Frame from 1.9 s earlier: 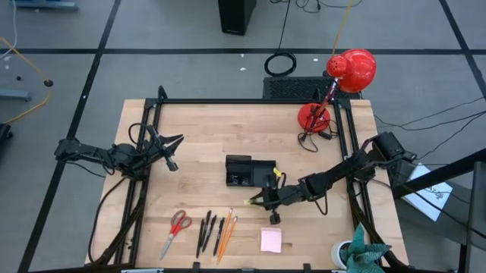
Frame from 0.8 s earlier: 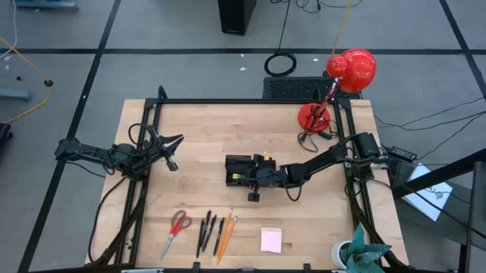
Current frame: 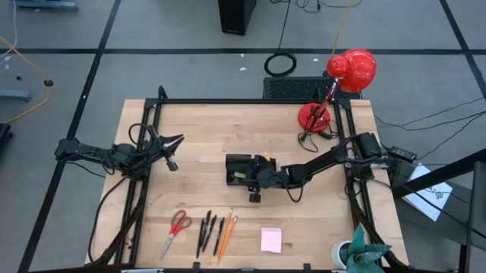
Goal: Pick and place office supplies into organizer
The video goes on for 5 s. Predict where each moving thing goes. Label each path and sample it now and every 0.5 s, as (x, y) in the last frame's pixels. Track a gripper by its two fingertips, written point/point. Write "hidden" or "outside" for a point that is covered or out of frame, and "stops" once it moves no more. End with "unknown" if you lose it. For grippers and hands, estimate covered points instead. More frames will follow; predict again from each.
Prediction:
robot's left gripper: (183, 135)/(184, 137) (183, 135)/(184, 137) (183, 135)/(184, 137) (183, 135)/(184, 137) (183, 135)/(184, 137) (181, 133)/(183, 135) (185, 138)/(186, 141) (190, 154)/(191, 156) (191, 177)/(191, 177) (191, 206)/(191, 207) (193, 211)/(192, 214)
robot's right gripper: (239, 181)/(240, 174) (239, 186)/(239, 182) (239, 186)/(239, 185) (239, 186)/(239, 186) (241, 185)/(241, 185) (260, 179)/(260, 179) (271, 169)/(271, 168) (271, 168)/(271, 167) (271, 161)/(271, 161) stops

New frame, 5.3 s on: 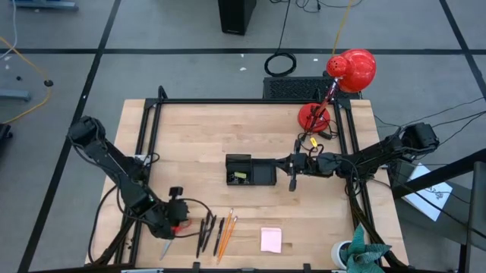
red-handled scissors: (175, 231) (175, 231) (175, 231) (176, 231) (177, 229) (186, 220) (206, 204) (234, 168) (243, 144) (246, 150) (250, 156)
robot's left gripper: (190, 213)/(188, 220) (175, 206)/(176, 213) (176, 208)/(177, 216) (179, 208)/(181, 215) (181, 207)/(182, 211) (195, 202)/(195, 202) (218, 190)/(218, 191) (239, 147)/(239, 148) (247, 123)/(247, 123) (253, 135)/(253, 135) (259, 145)/(259, 145)

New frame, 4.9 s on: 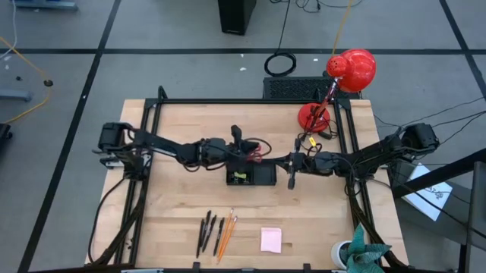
robot's left gripper: (259, 143)/(259, 144) (259, 144)/(259, 146) (255, 139)/(255, 144) (237, 148)/(239, 154) (219, 190)/(218, 198) (214, 185)/(213, 193) (210, 201)/(209, 209) (213, 208)/(212, 216) (222, 216)/(222, 224) (231, 215)/(234, 219) (232, 209)/(236, 215)
robot's right gripper: (271, 160)/(271, 160) (271, 160)/(271, 160) (271, 160)/(271, 160) (271, 160)/(271, 160) (271, 161)/(271, 161) (271, 157)/(271, 157) (271, 158)/(271, 158) (271, 158)/(271, 158) (270, 161)/(270, 161) (272, 171)/(272, 170) (271, 173)/(271, 173)

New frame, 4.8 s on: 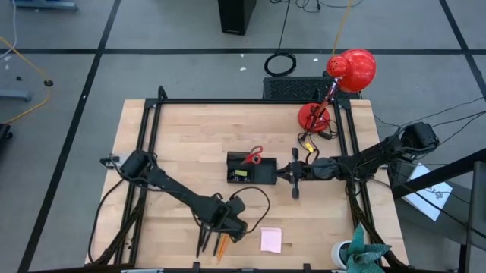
robot's left gripper: (232, 214)/(236, 219) (229, 207)/(235, 214) (229, 209)/(235, 215) (226, 209)/(231, 215) (228, 208)/(233, 215) (224, 199)/(229, 205) (225, 194)/(229, 201) (203, 214)/(208, 221) (197, 226)/(203, 232) (192, 226)/(198, 232) (201, 226)/(201, 227)

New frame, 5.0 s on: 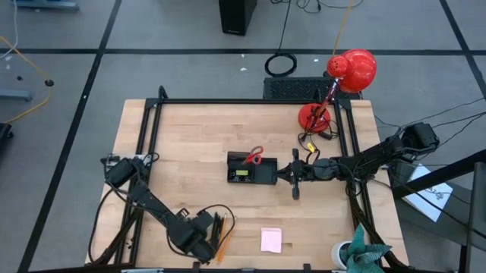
robot's left gripper: (201, 226)/(201, 227) (211, 194)/(212, 195) (239, 171)/(240, 172) (259, 156)/(259, 156) (248, 149)/(248, 150) (249, 151)/(249, 152) (246, 154)/(245, 155) (249, 151)/(249, 152) (251, 152)/(251, 153) (249, 148)/(249, 157) (212, 182)/(213, 191)
robot's right gripper: (272, 174)/(272, 174) (272, 174)/(272, 174) (272, 174)/(272, 174) (272, 175)/(272, 175) (279, 172)/(279, 172) (282, 158)/(282, 157) (282, 161)/(282, 161) stops

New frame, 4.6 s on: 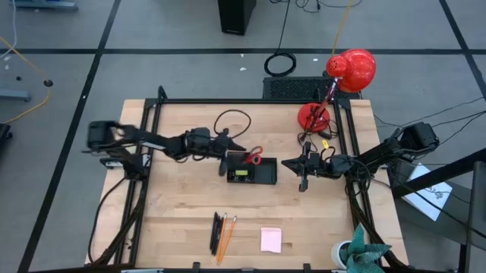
black pen: (213, 231) (213, 231) (213, 231) (211, 229) (209, 228) (205, 227) hidden (190, 221) stops
robot's left gripper: (246, 151)/(246, 160) (209, 189)/(211, 198) (211, 225)/(210, 230) (215, 234)/(215, 234) (214, 230)/(214, 230) (202, 227)/(202, 227) (196, 221)/(196, 221) (188, 207)/(188, 207) (190, 219)/(190, 219) (197, 211)/(197, 212) (186, 207)/(190, 210)

